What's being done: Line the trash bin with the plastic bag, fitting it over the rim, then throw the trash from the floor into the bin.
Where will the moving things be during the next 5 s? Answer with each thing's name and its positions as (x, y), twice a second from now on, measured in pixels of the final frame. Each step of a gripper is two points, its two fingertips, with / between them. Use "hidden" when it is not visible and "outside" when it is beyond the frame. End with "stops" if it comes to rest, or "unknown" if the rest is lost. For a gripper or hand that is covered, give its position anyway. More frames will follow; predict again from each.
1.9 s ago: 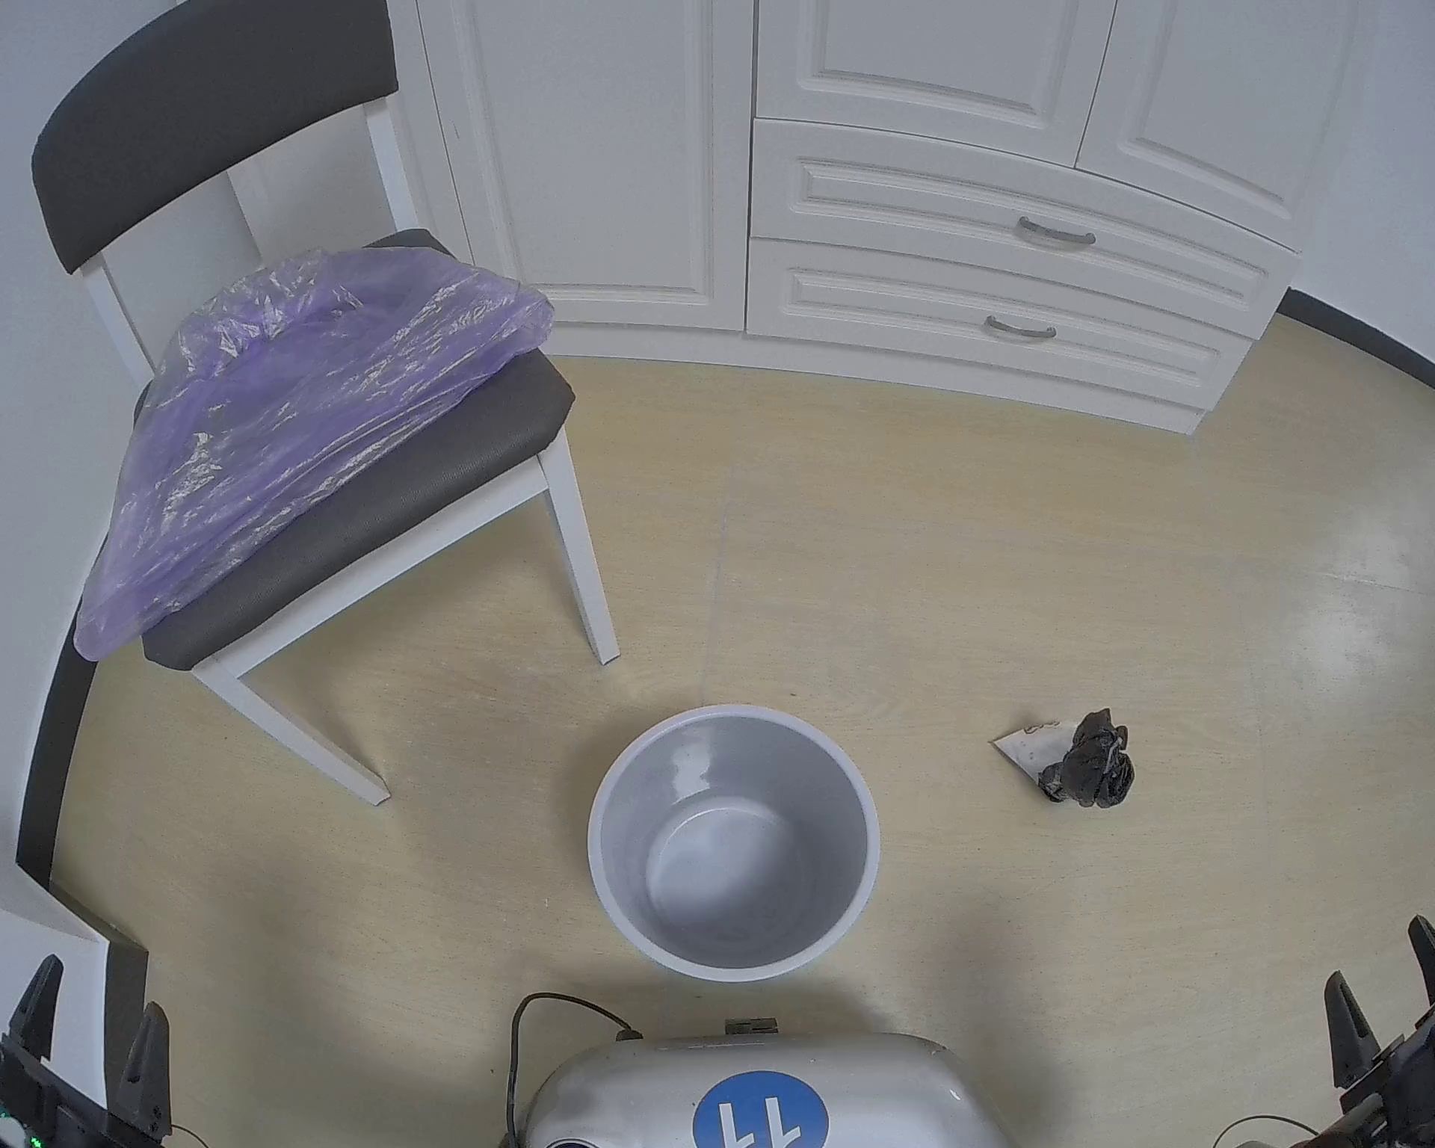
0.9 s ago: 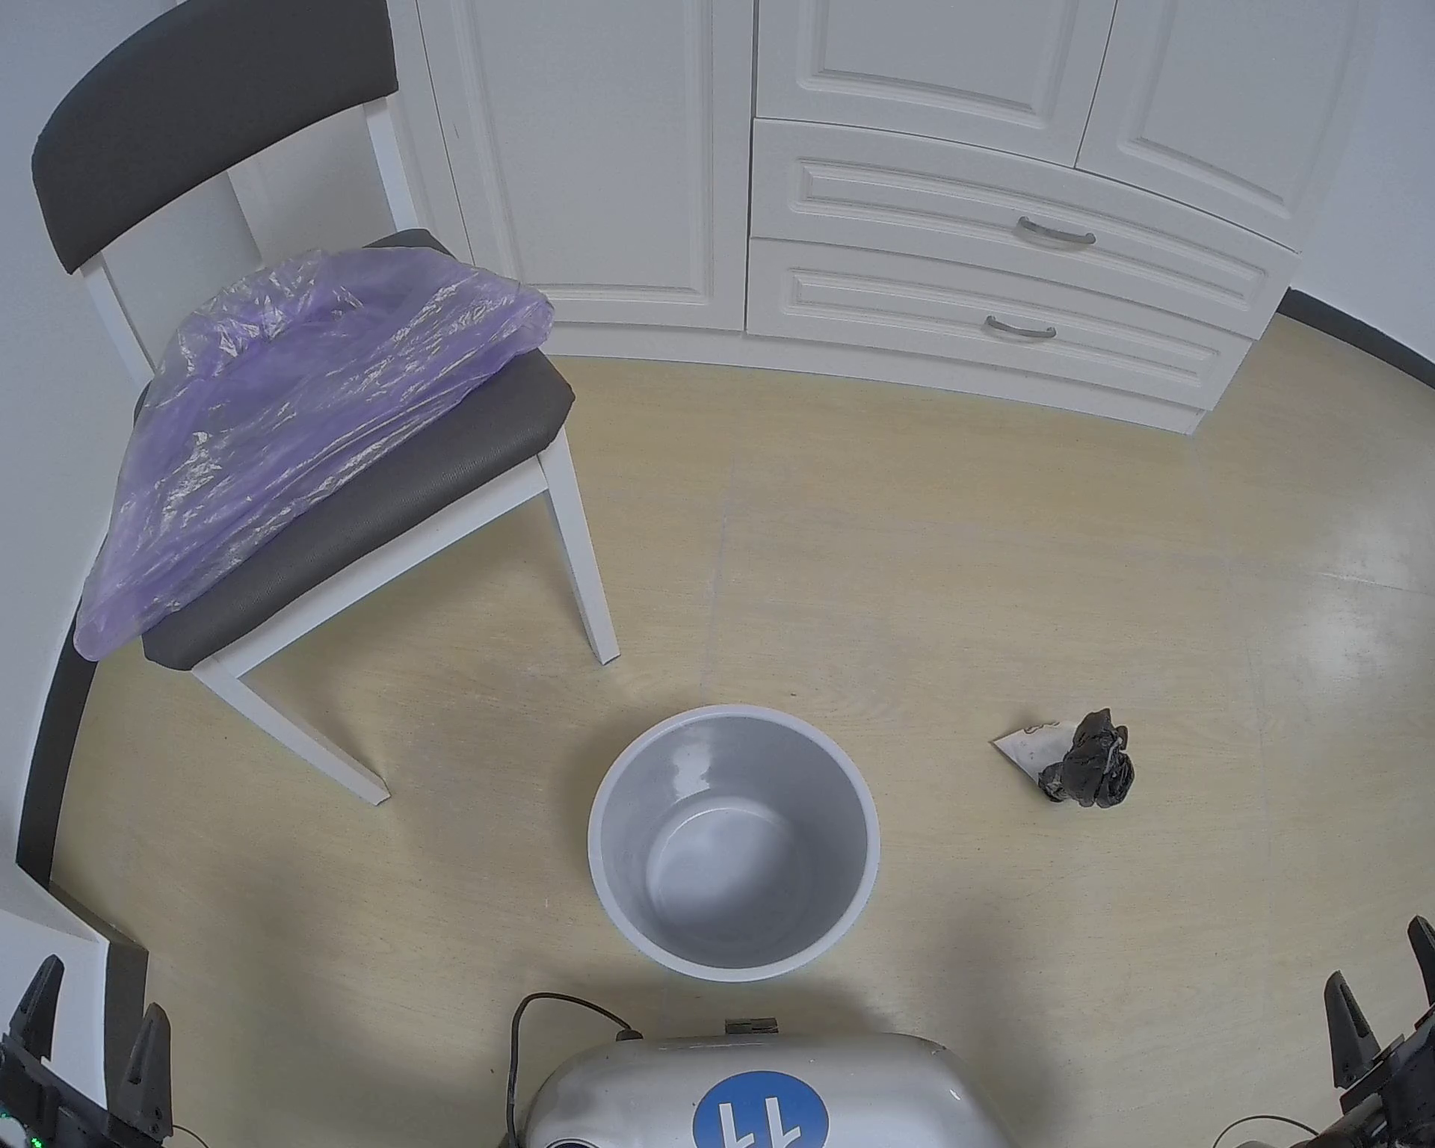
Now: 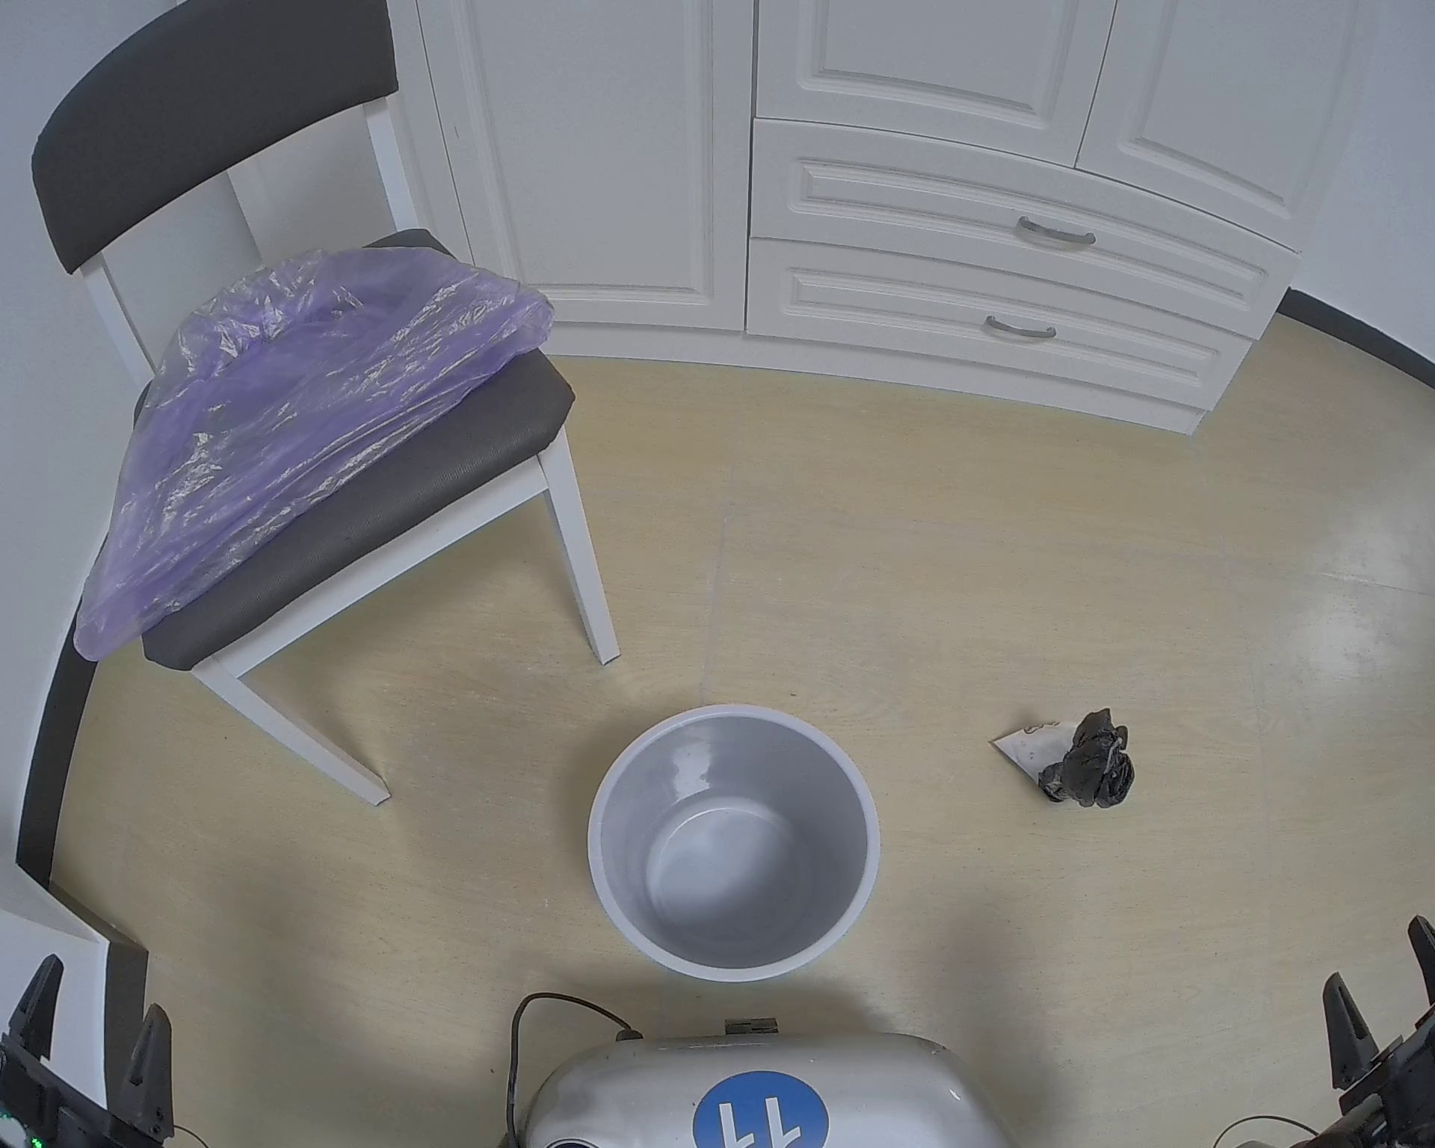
robot's left gripper: (58, 961)/(156, 1006) (62, 962)/(160, 1010) outside/(57, 943) outside/(56, 779) (8, 638)/(103, 667) (15, 626)/(78, 590) (4, 633)/(59, 589) (16, 660)/(73, 621) (47, 666)/(104, 626) (53, 639)/(104, 591) (52, 586)/(92, 525)
robot's right gripper: (1334, 979)/(1412, 925) (1342, 970)/(1417, 918) outside outside (1353, 480)/(1419, 508) (1282, 497)/(1353, 518) (1220, 541)/(1303, 552) (1199, 566)/(1287, 572) (1195, 576)/(1283, 579) (1195, 575)/(1283, 578) (1208, 564)/(1295, 569)

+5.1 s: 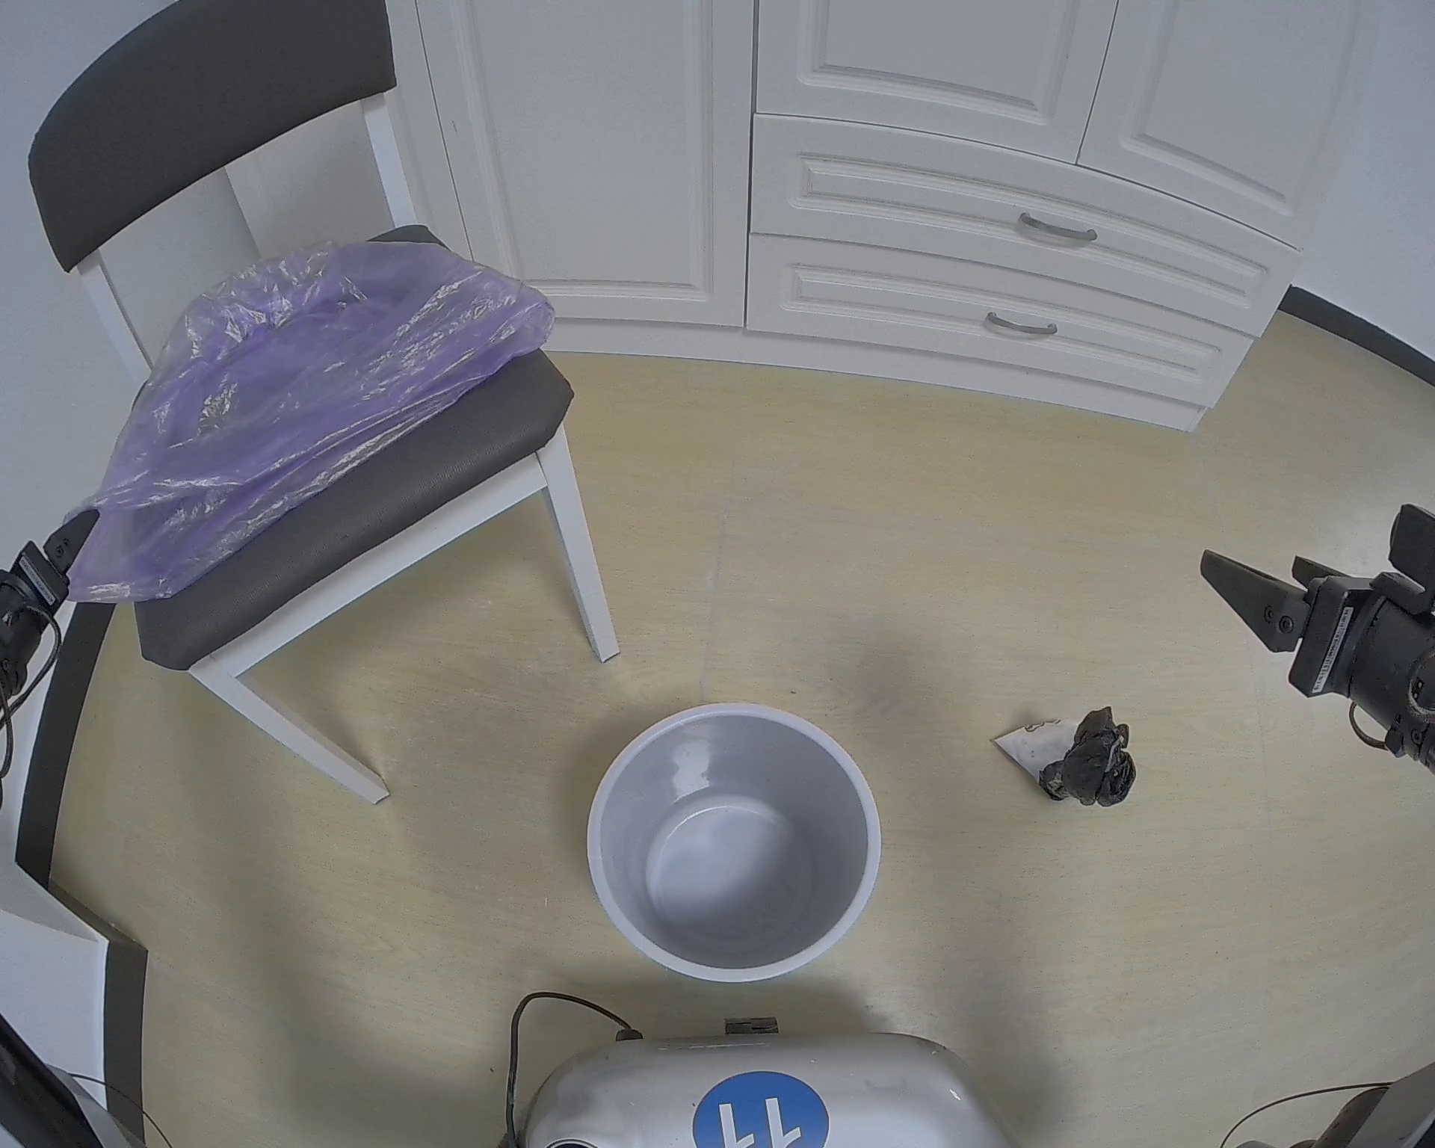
purple plastic bag: (298, 401) (300, 401) (300, 401) (298, 401) (306, 394) (313, 386) (321, 379) (362, 367) (378, 396) (393, 425) (453, 497)
robot's left gripper: (49, 574)/(89, 515) (55, 569)/(96, 519) (58, 576)/(99, 526) (71, 551)/(79, 541) (69, 542)/(71, 539) (64, 536)/(66, 533) (127, 490)/(130, 488) (218, 396)/(222, 395) (263, 411)/(267, 412) (359, 449)/(365, 449) (428, 490)/(436, 492)
robot's right gripper: (1210, 562)/(1296, 567) (1210, 562)/(1297, 566) (1210, 559)/(1296, 564) (1209, 561)/(1295, 565) (1200, 578)/(1287, 576) (1198, 587)/(1287, 579) (1172, 591)/(1273, 575) (1139, 539)/(1245, 530) (1061, 601)/(1181, 575) (990, 646)/(1124, 612) (926, 728)/(1069, 672)

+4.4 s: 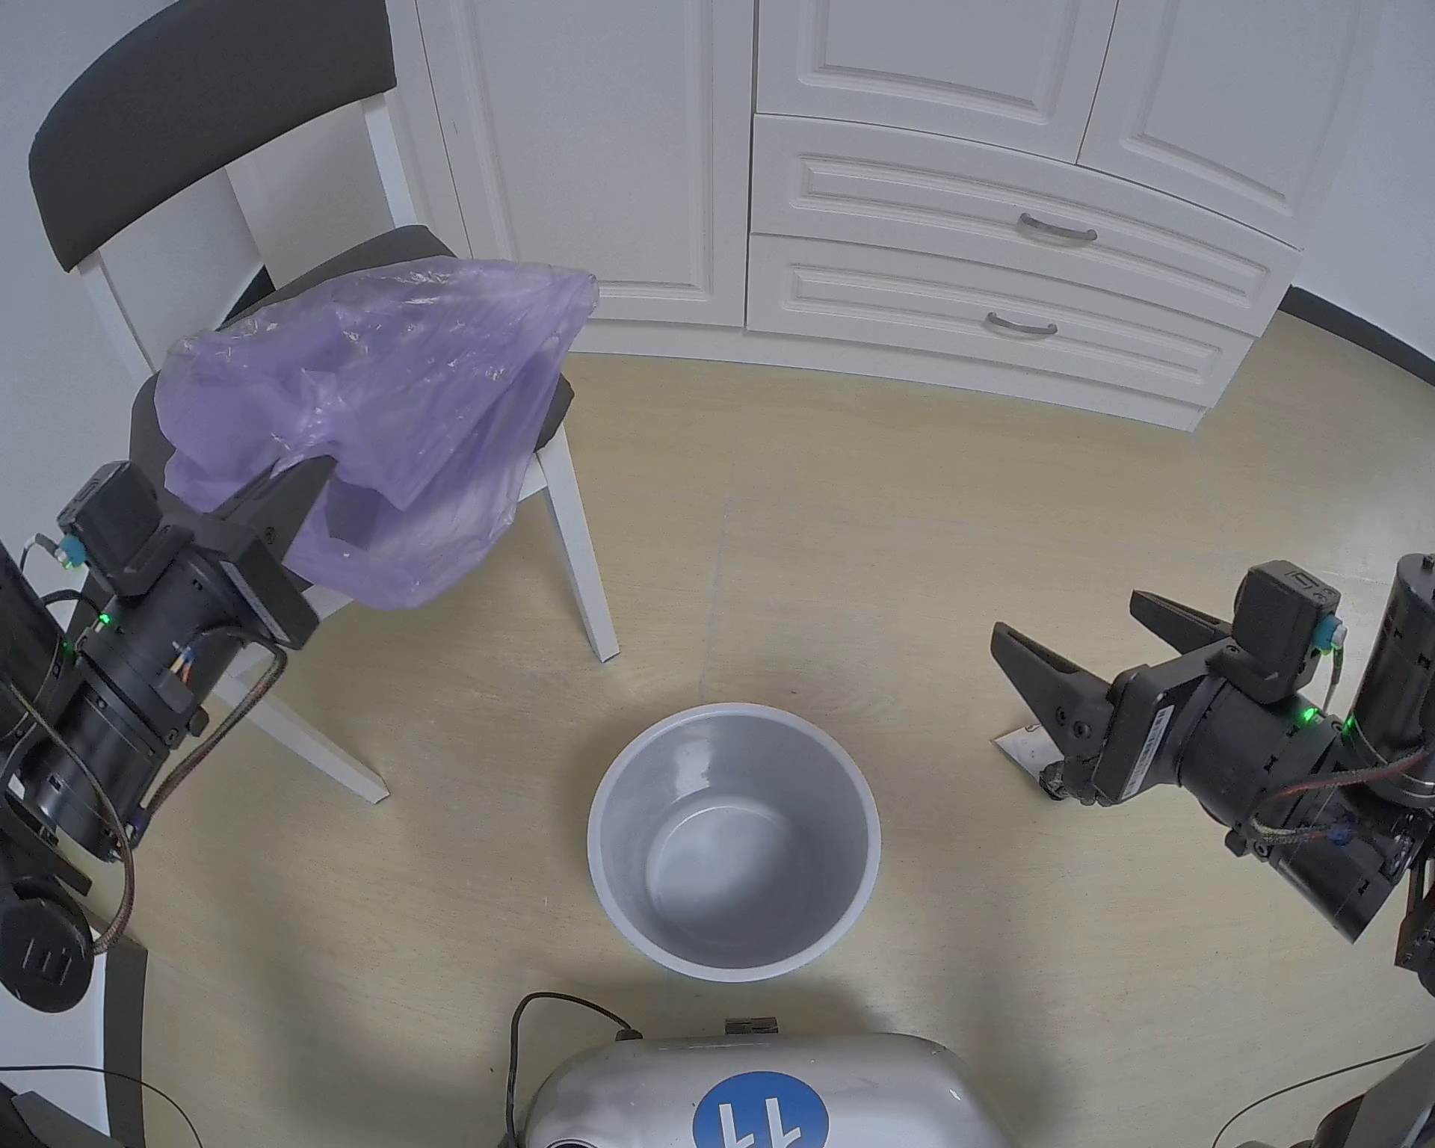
purple plastic bag: (381, 410) (441, 482) (501, 554) (578, 709) (614, 834) (587, 807) (544, 732) (525, 707) (513, 694) (502, 684) (499, 676)
robot's left gripper: (327, 446)/(334, 445) (422, 475)/(430, 477) (436, 553)/(444, 559) (418, 580)/(426, 588) (439, 573)/(447, 581) (431, 562)/(439, 570) (419, 546)/(426, 553) (396, 512)/(403, 517) (378, 474)/(384, 479) (376, 456)/(383, 460) (373, 455)/(380, 459)
robot's right gripper: (1002, 636)/(1133, 604) (935, 719)/(1077, 666) (905, 751)/(1052, 686) (880, 769)/(1030, 699) (792, 945)/(947, 835) (784, 953)/(942, 838) (783, 955)/(936, 846) (783, 969)/(921, 885) (784, 982)/(913, 905) (739, 981)/(867, 919) (740, 881)/(866, 850)

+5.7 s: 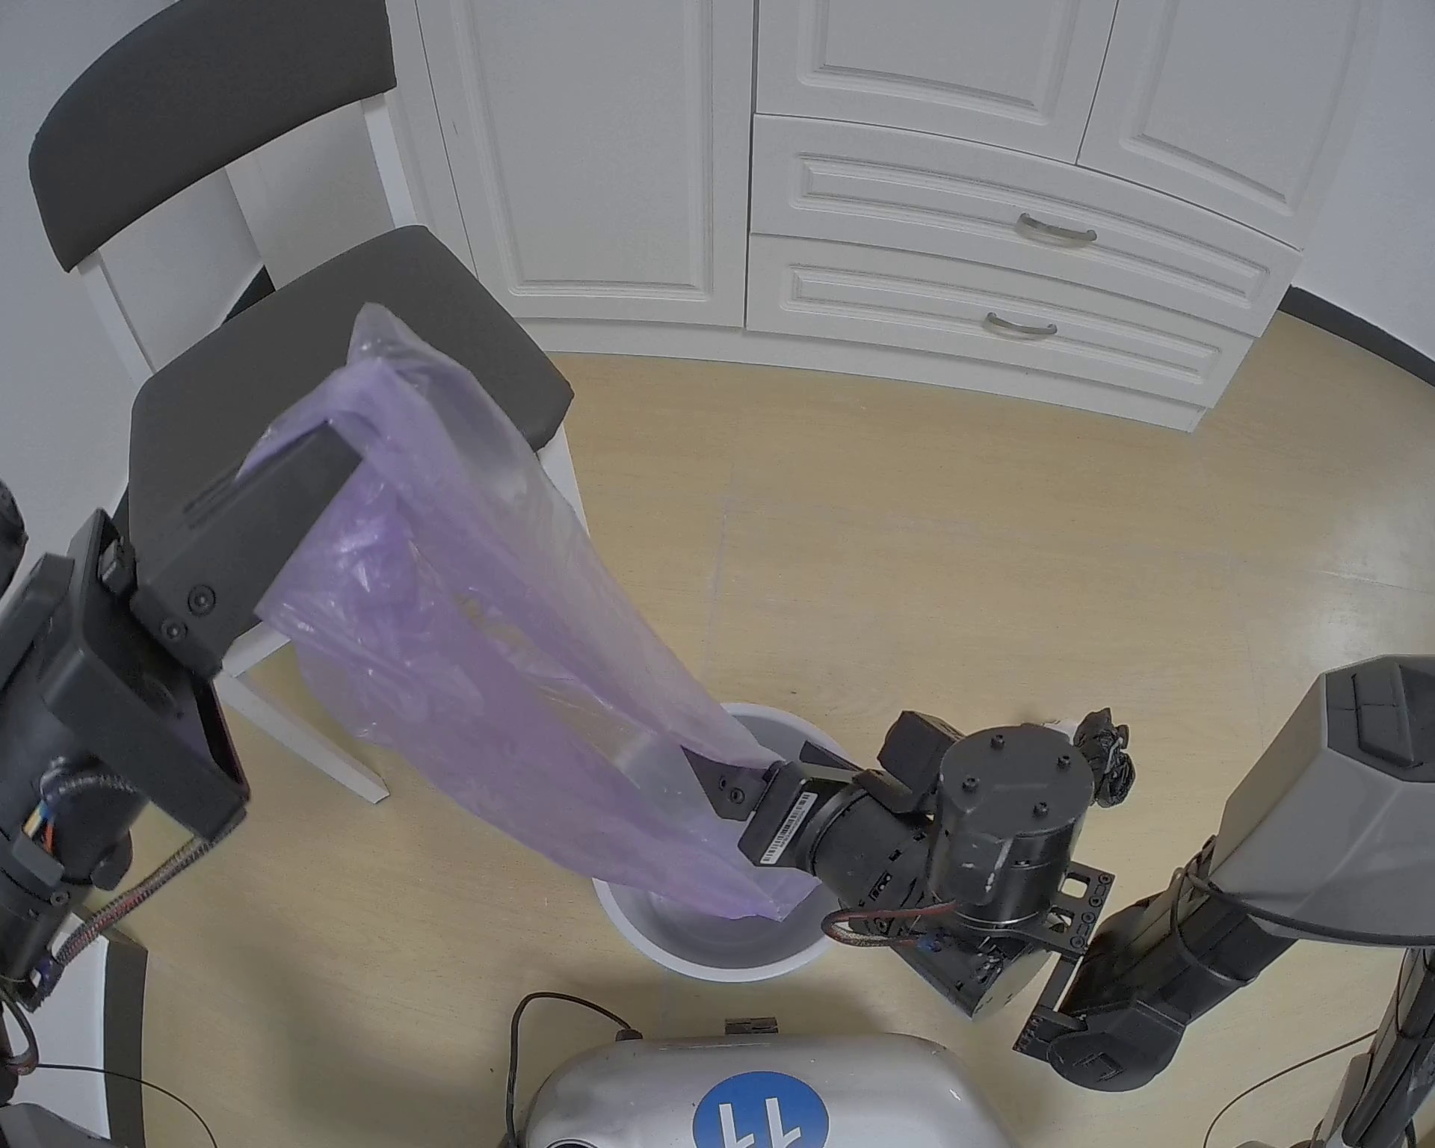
purple plastic bag: (489, 639) (440, 570) (415, 534) (400, 533) (401, 549) (402, 559) (404, 561) (410, 558) (440, 561) (498, 579) (624, 594)
robot's left gripper: (359, 406)/(365, 408) (276, 261)/(281, 257) (248, 227)/(252, 222) (238, 217)/(241, 212) (244, 222)/(248, 217) (245, 221)/(249, 216) (250, 224)/(254, 219) (251, 223)/(254, 218) (270, 238)/(274, 233) (343, 313)/(348, 309) (448, 416)/(455, 415)
robot's right gripper: (689, 727)/(805, 751) (687, 722)/(796, 744) (681, 785)/(790, 796) (656, 829)/(764, 837) (644, 814)/(755, 827) (637, 812)/(747, 826) (640, 823)/(748, 835) (640, 820)/(745, 833) (707, 783)/(712, 784) (771, 694)/(776, 695) (880, 554)/(886, 556)

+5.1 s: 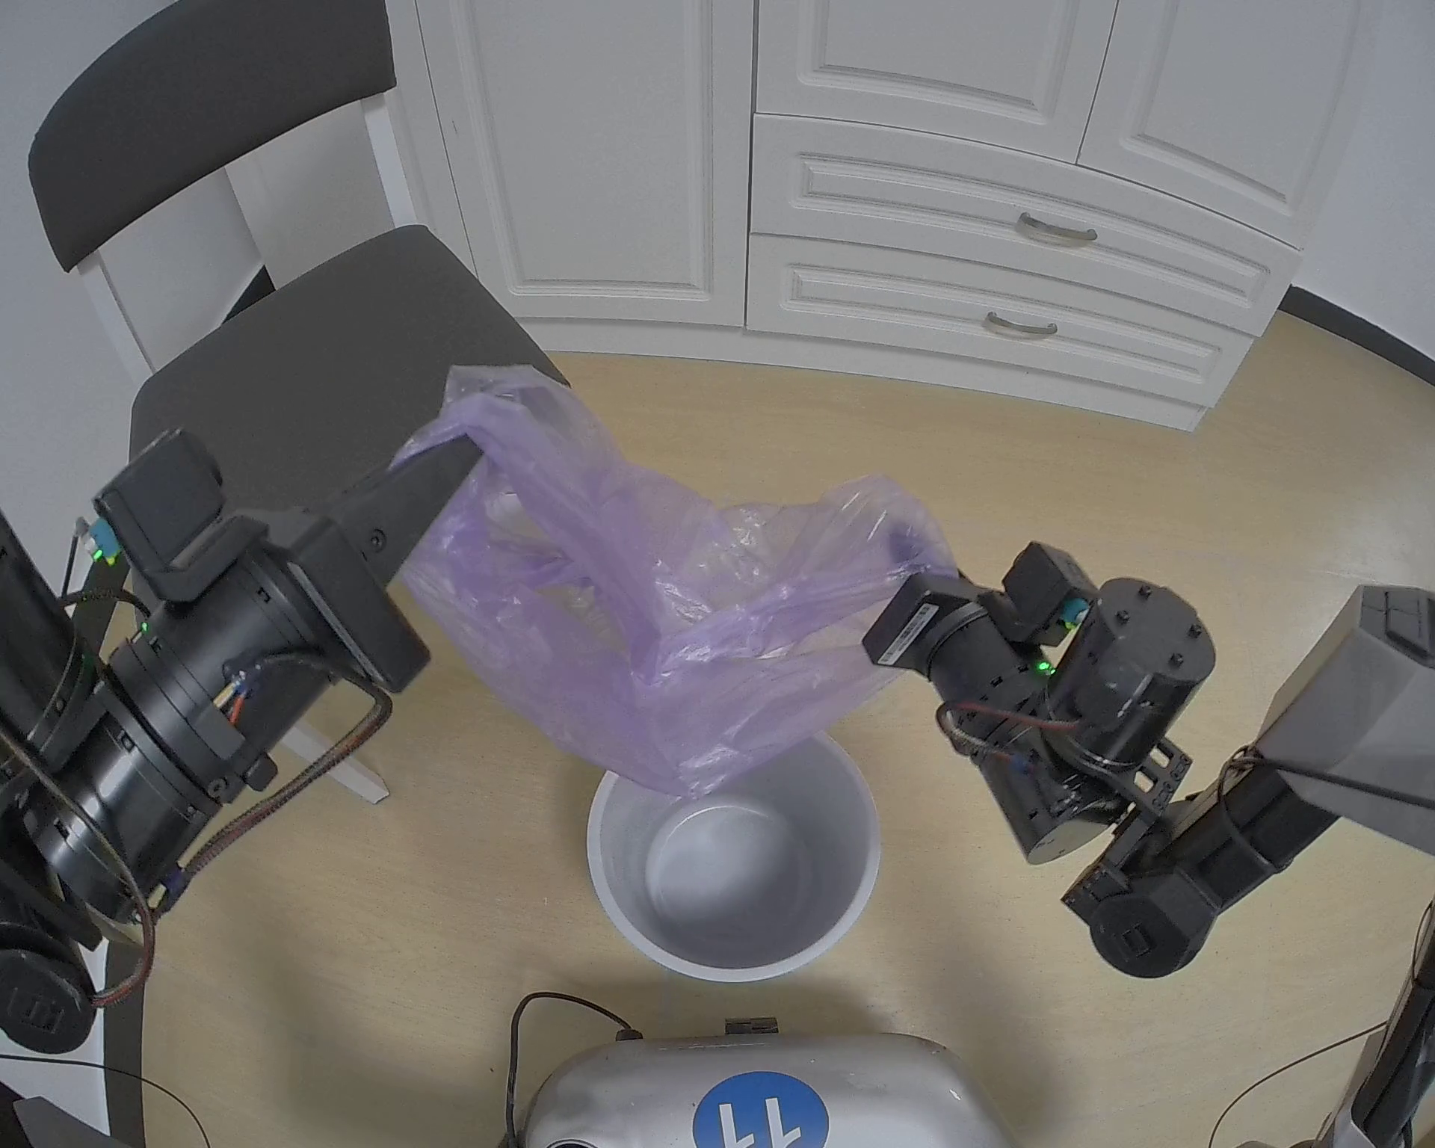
purple plastic bag: (652, 596) (748, 611) (783, 701) (802, 809) (795, 875) (749, 876) (751, 882) (756, 887) (746, 889) (748, 882) (757, 876)
robot's left gripper: (467, 436)/(475, 435) (500, 507)/(508, 508) (500, 586)/(508, 589) (543, 693)/(552, 699) (702, 743)/(714, 753) (785, 830)/(796, 840) (765, 803)/(775, 810) (750, 798)/(759, 802) (749, 800)/(756, 802) (747, 792)/(753, 792) (703, 739)/(708, 738)
robot's right gripper: (899, 534)/(905, 536) (1010, 445)/(1017, 447) (1012, 644)/(1019, 642) (1042, 787)/(1050, 782) (976, 830)/(984, 824) (881, 828)/(890, 823) (866, 861)/(875, 856) (857, 834)/(864, 831) (817, 813)/(823, 812) (834, 824)/(840, 824) (898, 750)/(904, 750)

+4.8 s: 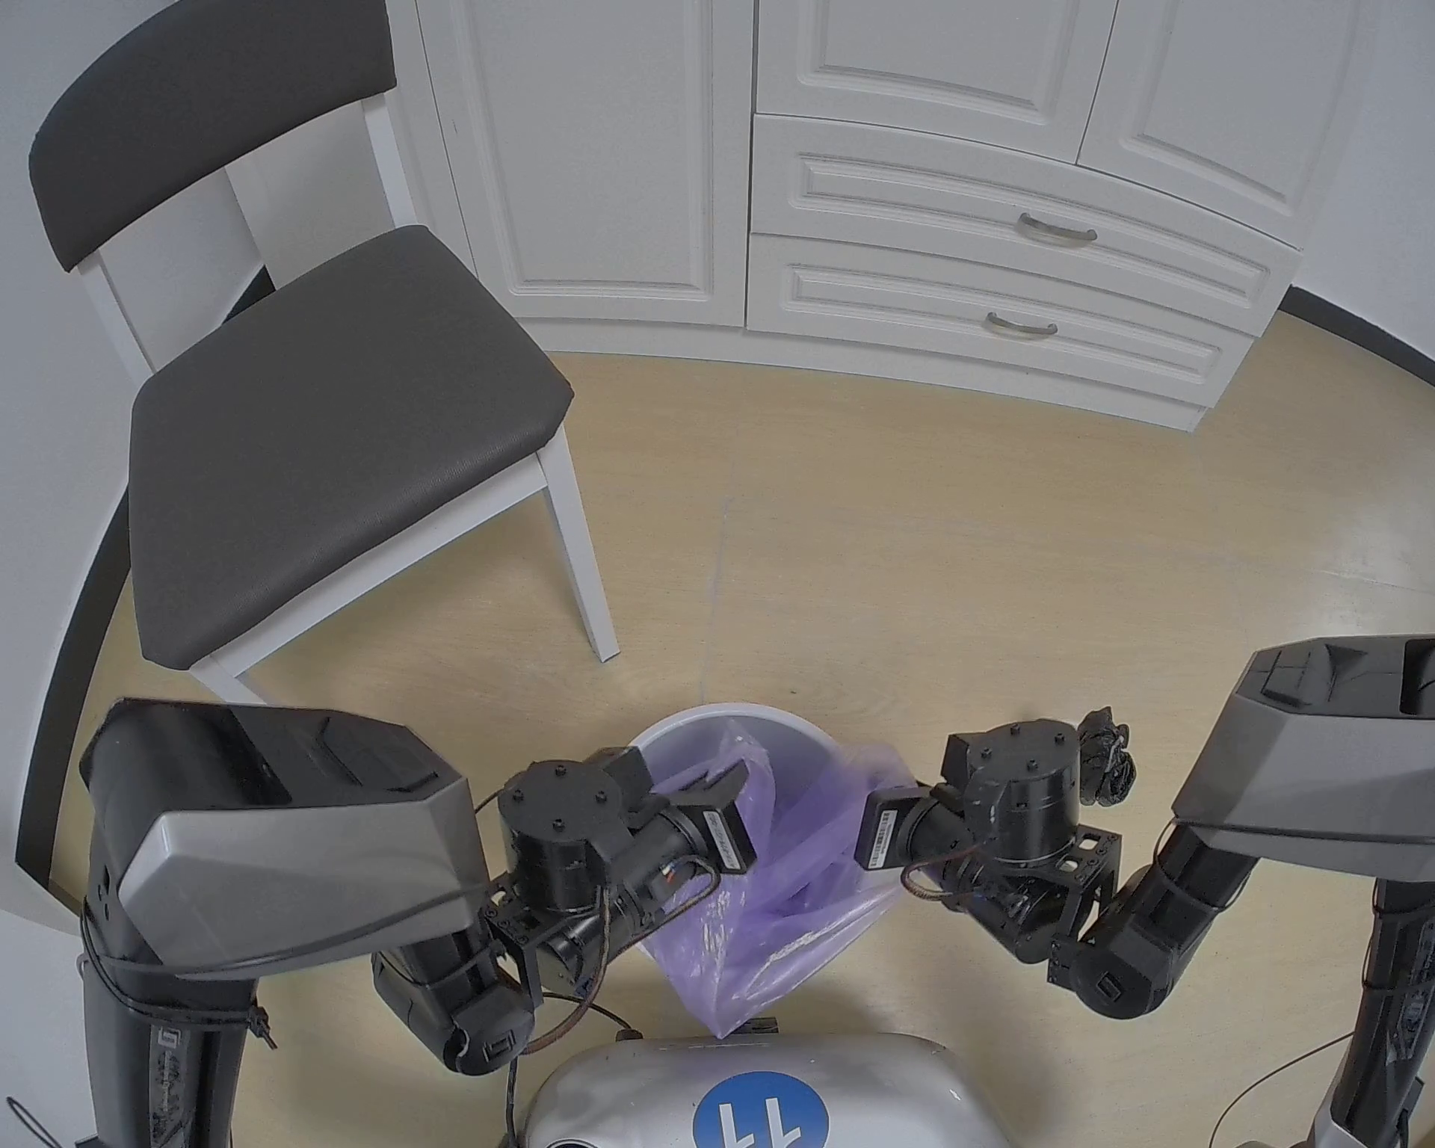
purple plastic bag: (758, 874) (756, 879) (754, 884) (763, 887) (776, 890) (787, 919) (782, 917) (772, 906) (762, 895) (757, 902) (757, 921)
robot's left gripper: (732, 767)/(738, 766) (680, 737)/(685, 736) (599, 788)/(604, 790) (542, 800)/(547, 802) (518, 806)/(524, 809) (536, 858)/(542, 861) (556, 842)/(561, 846) (519, 787)/(524, 790) (528, 793)/(533, 796) (519, 803)/(524, 806) (520, 814)/(525, 818)
robot's right gripper: (878, 776)/(884, 776) (891, 761)/(897, 761) (933, 801)/(938, 800) (1001, 845)/(1006, 842) (1036, 883)/(1041, 879) (1038, 926)/(1042, 921) (1007, 908)/(1012, 904) (1014, 932)/(1019, 928) (1006, 932)/(1010, 928) (1006, 943)/(1011, 939) (967, 1001)/(1043, 918)

